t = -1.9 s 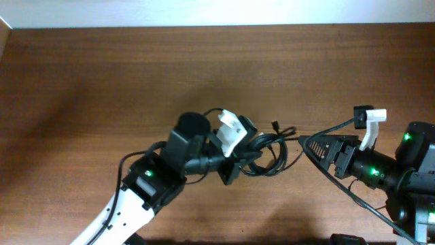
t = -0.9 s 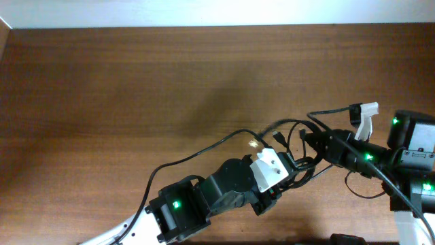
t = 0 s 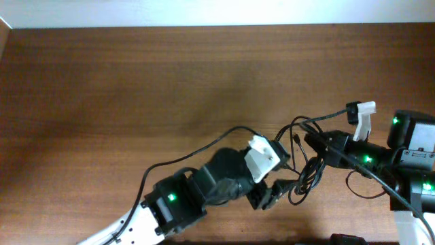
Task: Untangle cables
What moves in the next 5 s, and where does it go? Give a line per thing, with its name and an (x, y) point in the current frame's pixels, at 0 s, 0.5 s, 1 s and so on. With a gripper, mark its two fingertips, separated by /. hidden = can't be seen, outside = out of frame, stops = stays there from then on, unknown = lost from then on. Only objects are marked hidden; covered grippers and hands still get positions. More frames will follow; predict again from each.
black cable: (306, 170) (300, 165) (296, 161) (292, 158) (286, 157) (269, 160) (246, 161) (236, 153) (229, 148) (243, 148) (268, 152)
black cable: (304, 163) (300, 161) (297, 157) (294, 155) (289, 153) (276, 156) (259, 159) (251, 152) (244, 146) (256, 149) (279, 157)
black cable: (303, 157) (301, 156) (299, 154) (297, 152) (293, 151) (285, 153) (279, 155) (279, 150) (268, 144) (275, 152) (297, 170)
robot's left gripper: (281, 159)/(297, 183) (292, 165)/(309, 183) (294, 172)/(299, 176) (280, 158)/(282, 159) (293, 171)/(294, 172) (254, 153)/(254, 154) (215, 162)/(216, 162) (207, 153)/(208, 153) (208, 139)/(208, 139) (236, 141)/(236, 141) (267, 154)/(267, 154)
robot's right gripper: (307, 137)/(307, 137) (299, 142)/(299, 142) (300, 143)/(300, 143) (300, 143)/(300, 143) (299, 145)/(299, 145) (299, 145)/(299, 145) (299, 145)/(299, 145) (312, 138)/(312, 138) (312, 141)/(335, 147) (280, 172)/(294, 149) (285, 166)/(302, 149)

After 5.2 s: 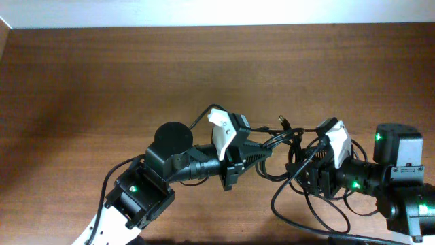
black cable: (279, 153) (280, 153) (279, 154) (264, 136) (254, 133) (264, 140) (261, 140) (259, 140) (247, 150) (233, 163) (226, 170)
black cable: (289, 160) (290, 162) (290, 162) (275, 146) (265, 140) (269, 150) (268, 148) (267, 147) (254, 154) (239, 165) (232, 169)
black cable: (306, 177) (306, 180) (302, 180) (291, 163) (275, 140) (274, 153) (279, 153) (284, 153) (274, 156) (260, 160) (255, 162)
robot's left gripper: (270, 151)/(270, 151) (272, 152)/(272, 152) (272, 153)/(272, 153) (245, 122)/(245, 122) (244, 127)/(244, 127) (256, 132)/(256, 132) (259, 136)/(259, 136) (244, 147)/(244, 147) (219, 132)/(219, 132) (193, 131)/(223, 144) (198, 145)/(229, 150)
robot's right gripper: (287, 166)/(301, 153) (292, 160)/(295, 157) (293, 158)/(293, 157) (292, 159)/(292, 158) (285, 166)/(298, 154) (286, 165)/(298, 154) (285, 160)/(299, 150) (293, 151)/(305, 146) (300, 148)/(305, 146) (295, 149)/(305, 145) (295, 149)/(305, 145)

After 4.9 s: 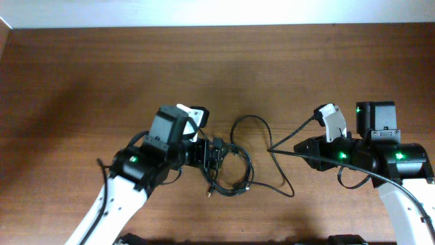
black cable: (226, 170) (224, 169) (224, 169) (223, 153) (218, 105) (223, 84) (228, 73) (219, 68) (215, 54) (210, 40) (193, 42)
black cable: (232, 169) (231, 169) (231, 169) (230, 167) (225, 132) (223, 131) (220, 141) (217, 153) (216, 147) (214, 141) (218, 141)
black cable: (255, 162) (255, 162) (255, 162) (256, 163) (240, 148) (237, 148) (238, 152) (237, 155) (238, 150) (239, 144) (249, 138)
robot's left gripper: (197, 142)/(228, 148) (187, 133)/(220, 138) (176, 149)/(207, 148) (203, 142)/(203, 142) (201, 80)/(201, 80) (208, 73)/(208, 73) (219, 59)/(219, 59) (209, 53)/(209, 53) (196, 23)/(196, 23) (194, 21)/(194, 21) (177, 18)/(177, 18)
robot's right gripper: (295, 149)/(305, 145) (295, 149)/(305, 145) (295, 149)/(305, 145) (295, 149)/(305, 145) (293, 146)/(303, 143) (276, 120)/(291, 109) (244, 121)/(256, 108) (243, 126)/(256, 120) (230, 122)/(238, 129) (214, 102)/(225, 110) (239, 109)/(239, 109)

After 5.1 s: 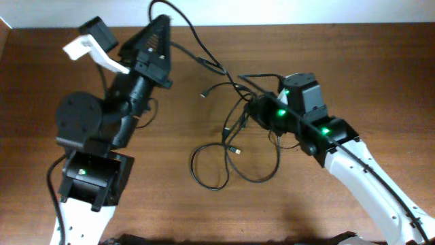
black cable: (190, 42) (109, 70) (105, 91) (60, 130) (37, 158) (81, 143) (86, 141) (103, 131) stops
black cable: (219, 142) (252, 138) (262, 140) stops
black cable: (250, 137) (275, 128) (287, 131) stops
robot's left gripper: (165, 20)/(165, 20) (93, 56)/(93, 56) (89, 68)/(89, 68) outside outside (60, 130)/(66, 120) (48, 113)/(68, 88) (98, 101)/(127, 93) (212, 121)/(234, 141) (268, 141)/(283, 170) (273, 154)/(274, 156)
robot's right gripper: (247, 107)/(247, 107) (289, 102)/(289, 102) (303, 111)/(303, 111) (303, 112)/(303, 113) (302, 112)/(303, 113) (302, 113)/(303, 113) (302, 113)/(303, 113) (302, 113)/(302, 113) (297, 111)/(297, 111) stops

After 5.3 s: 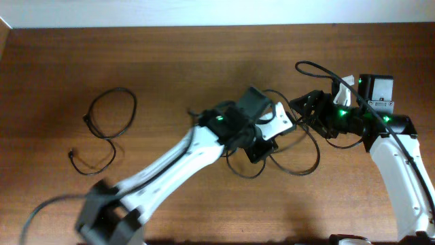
black cable: (262, 138) (217, 85) (184, 75) (150, 65) stops
black cable: (286, 134) (285, 137) (285, 137) (285, 137) (285, 137) (285, 137) (285, 137) (285, 137) (283, 136) (271, 114) (251, 81)
robot's left gripper: (275, 147)/(275, 147) (191, 65)/(191, 65) (151, 29)/(151, 29) (151, 49)/(152, 50) (133, 43)/(166, 48) (156, 94)/(186, 100) (137, 123)/(172, 127) (127, 149)/(163, 150) stops
robot's right gripper: (291, 104)/(303, 118) (290, 104)/(302, 118) (290, 103)/(303, 118) (290, 104)/(303, 118) (291, 104)/(303, 118) (288, 107)/(305, 124) (267, 145)/(293, 143) (255, 153)/(283, 145) (260, 157)/(269, 155) (248, 108)/(249, 108) (232, 43)/(232, 43)

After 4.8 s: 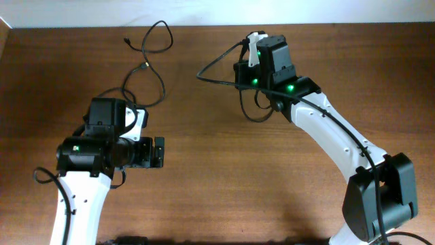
black cable: (257, 85) (241, 75) (254, 94) (257, 98) stops
robot's left gripper: (127, 151)/(164, 152) (127, 151)/(163, 152) (127, 151)/(163, 152) (127, 151)/(163, 152) (127, 151)/(163, 152) (127, 151)/(163, 152) (127, 151)/(163, 152) (125, 151)/(162, 152) (120, 156)/(159, 158) (133, 136)/(171, 144) (130, 147)/(166, 151)
robot's right gripper: (236, 65)/(236, 65) (228, 44)/(228, 44) (227, 74)/(254, 78) (267, 87)/(300, 88) (294, 129)/(330, 128) stops

